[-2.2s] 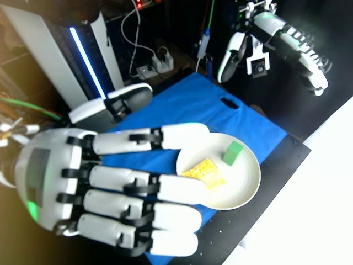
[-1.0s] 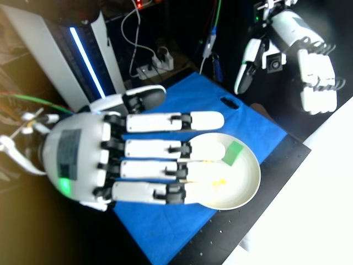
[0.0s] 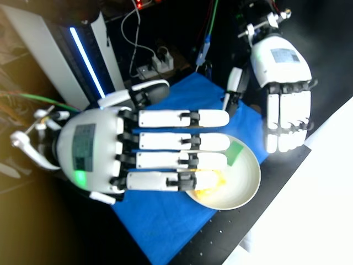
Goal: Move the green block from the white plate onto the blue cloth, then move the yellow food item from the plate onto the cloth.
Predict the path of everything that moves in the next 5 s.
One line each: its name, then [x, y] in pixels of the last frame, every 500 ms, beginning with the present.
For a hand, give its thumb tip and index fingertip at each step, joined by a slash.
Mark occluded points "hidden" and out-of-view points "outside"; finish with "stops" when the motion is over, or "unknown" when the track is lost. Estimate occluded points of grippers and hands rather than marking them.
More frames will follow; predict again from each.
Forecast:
green block: [233, 153] [233, 153] [233, 153] [233, 153] [234, 151] [236, 149] [238, 144] [239, 131] [234, 120] hidden hidden
left robot hand: [168, 88]/[229, 118] [171, 89]/[230, 115] [172, 87]/[230, 113] [172, 87]/[230, 113] [172, 85]/[231, 112] [171, 84]/[231, 111] [170, 82]/[231, 110] [171, 83]/[230, 109] [173, 87]/[230, 109] stops
right robot hand: [227, 116]/[270, 152] [219, 131]/[258, 165] [214, 134]/[251, 174] [220, 139]/[241, 169] [224, 139]/[241, 166] [226, 138]/[244, 163] [228, 135]/[246, 158] [227, 127]/[243, 143] [219, 111]/[229, 123] [203, 98]/[208, 107] [197, 100]/[201, 111]

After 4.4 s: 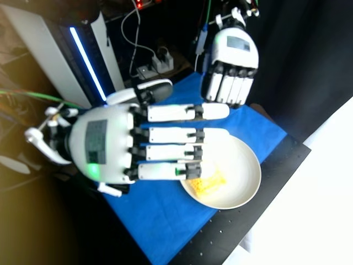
left robot hand: [172, 87]/[229, 111] [172, 86]/[229, 111] [172, 85]/[229, 111] [172, 85]/[230, 112] [173, 86]/[230, 113] [184, 103]/[245, 128] [195, 120]/[260, 144] [195, 139]/[251, 160] [195, 153]/[243, 170] [194, 160]/[237, 168] [192, 168]/[224, 176]
right robot hand: [205, 98]/[210, 106] [199, 100]/[203, 110] [192, 102]/[195, 114] [187, 103]/[189, 118] [184, 100]/[188, 119] [191, 99]/[206, 121] [199, 98]/[225, 124] [212, 99]/[247, 123] [220, 100]/[261, 123] stops

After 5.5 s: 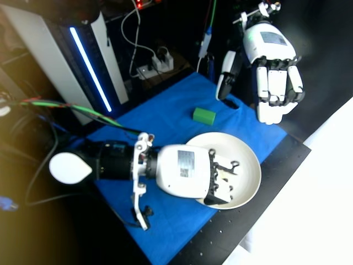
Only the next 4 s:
yellow food item: hidden hidden [206, 189] [202, 183] [193, 160] [169, 143] [163, 143] [164, 145] [164, 145]
left robot hand: [196, 166]/[237, 172] [197, 169]/[232, 174] [199, 171]/[226, 177] [198, 167]/[223, 172] [191, 143]/[224, 149] [166, 128]/[190, 126] [158, 120]/[183, 112] [161, 108]/[190, 101] [145, 104]/[179, 100]
right robot hand: [219, 99]/[263, 121] [218, 99]/[259, 121] [217, 100]/[257, 122] [218, 101]/[258, 123] [218, 101]/[258, 125] [218, 101]/[260, 124] [219, 100]/[261, 123] [217, 97]/[257, 117] [203, 81]/[249, 95]

